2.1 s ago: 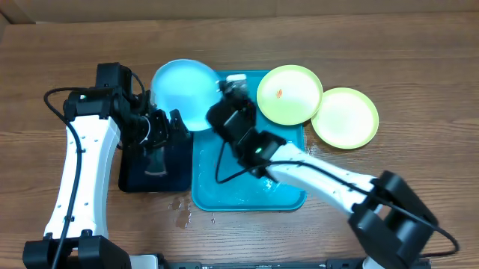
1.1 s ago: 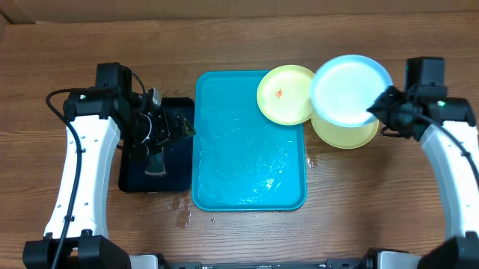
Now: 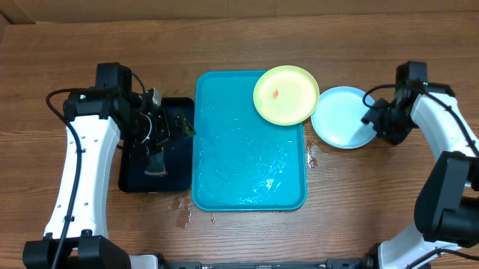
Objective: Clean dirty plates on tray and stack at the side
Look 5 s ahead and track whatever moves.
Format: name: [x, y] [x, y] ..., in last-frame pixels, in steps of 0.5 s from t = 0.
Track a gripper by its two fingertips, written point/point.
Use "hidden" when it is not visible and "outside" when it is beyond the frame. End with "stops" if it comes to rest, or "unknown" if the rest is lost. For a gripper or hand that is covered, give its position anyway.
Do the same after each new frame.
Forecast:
yellow-green plate: [286, 95] [286, 95] [285, 96] [284, 97] [273, 103] [269, 130] [270, 150] [264, 160] [253, 166] stops
robot's right gripper: [364, 122]/[381, 134] [319, 96]/[337, 103] [312, 98]/[327, 102] [317, 104]/[318, 104] [308, 110]/[308, 110] [304, 138]/[305, 138] [305, 158]/[306, 158] [294, 168]/[294, 168] [287, 171]/[287, 171] [288, 169]/[288, 169] [282, 166]/[294, 169]

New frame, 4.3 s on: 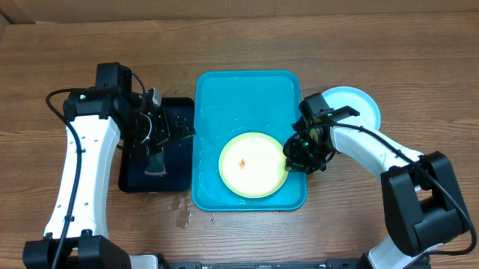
yellow-green plate: [254, 165] [255, 166] [254, 163] [252, 160] [248, 149] [244, 138] stops
robot's left gripper: [162, 149]/[194, 132] [162, 149]/[194, 132] [162, 149]/[194, 132] [162, 149]/[194, 132] [162, 149]/[194, 132] [162, 149]/[194, 132] [164, 149]/[194, 131] [162, 139]/[189, 124] [152, 153]/[169, 145] [150, 161]/[163, 154] [148, 162]/[160, 157]
robot's right gripper: [287, 170]/[287, 170] [285, 168]/[292, 170] [279, 163]/[298, 167] [286, 161]/[288, 162] [278, 141]/[279, 141] [271, 142]/[280, 146] [276, 144]/[283, 146] [278, 142]/[279, 142] stops

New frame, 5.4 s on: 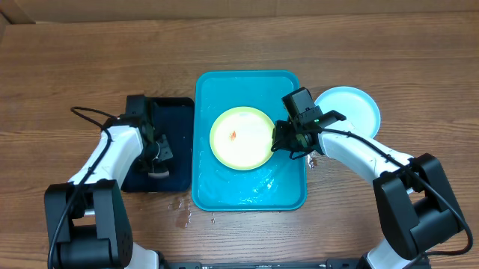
yellow-green plate: [242, 138] [242, 138] [242, 138] [242, 138] [242, 138] [242, 138] [241, 140] [239, 144] [238, 148] stops
green sponge: [158, 161] [159, 150] [160, 154] [160, 146] [161, 145] [160, 150] [175, 148] [200, 140] [226, 132] [229, 132] [227, 141]
robot's left gripper: [157, 163]/[158, 163] [157, 150]/[157, 150] [155, 156]/[163, 153] [159, 154]/[159, 154] [159, 138]/[159, 138] [160, 151]/[160, 151] [150, 125]/[150, 125] [189, 122]/[189, 122] [229, 129]/[229, 129] [229, 130]/[229, 130] [226, 141]/[226, 141]
robot's right gripper: [278, 142]/[280, 142] [278, 142]/[280, 142] [278, 142]/[280, 142] [278, 142]/[280, 142] [276, 141]/[282, 142] [275, 140]/[282, 141] [273, 147]/[273, 147] [271, 151]/[271, 151] stops

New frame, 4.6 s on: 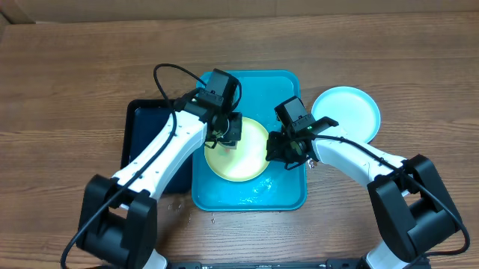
green sponge: [229, 132] [226, 143] [225, 144] [225, 144] [223, 145] [222, 148] [223, 149] [239, 132] [220, 139] [226, 150] [243, 149]
robot's left gripper: [228, 132]/[229, 132] [225, 142]/[225, 142] [224, 144]/[225, 144] [224, 144]/[225, 144] [222, 146]/[222, 146] [221, 148]/[221, 148] [228, 151]/[228, 151] [240, 133]/[240, 133] [219, 143]/[220, 143] [233, 149]/[233, 149] [246, 149]/[246, 149]

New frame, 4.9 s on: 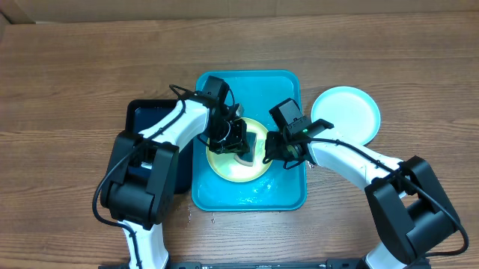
yellow-green plate: [239, 149] [239, 149] [239, 149] [238, 149] [238, 149] [237, 149] [237, 149] [237, 149] [232, 146] [205, 132] [179, 119]
green sponge: [246, 149] [229, 149] [227, 149] [238, 144] [219, 143] [181, 155] [165, 160] stops
robot's left gripper: [247, 150]/[248, 150] [224, 139]/[224, 139] [225, 151]/[225, 151] [251, 151]/[251, 151] [195, 127]/[196, 127] [158, 154]/[161, 153] [162, 165]/[168, 162] [149, 140]/[159, 136] [115, 155]/[158, 140] stops
robot's right gripper: [273, 152]/[273, 152] [272, 152]/[273, 152] [272, 152]/[272, 152] [272, 152]/[272, 152] [272, 152]/[272, 152] [272, 152]/[272, 152] [269, 152]/[274, 152] [266, 150]/[275, 151] [271, 151]/[271, 151] [267, 139]/[267, 139] [227, 113]/[227, 113]

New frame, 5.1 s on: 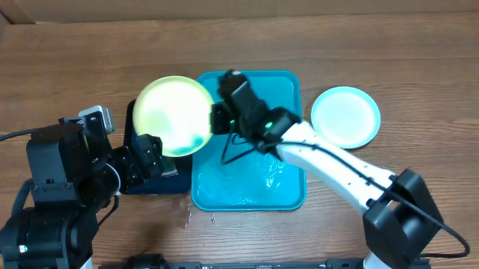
yellow-green plate: [174, 116] [139, 114] [130, 72] [120, 64] [122, 66] [152, 87] [229, 78] [320, 82] [348, 110] [346, 116] [345, 117]
robot's right gripper: [214, 113]/[214, 113] [183, 106]/[183, 106] [176, 66]/[176, 66] [169, 58]/[169, 58] [170, 57]/[170, 57] [191, 95]/[191, 95] [241, 85]/[241, 85] [362, 95]/[362, 95] [387, 128]/[387, 128] [360, 131]/[386, 147] [332, 119]/[364, 127]

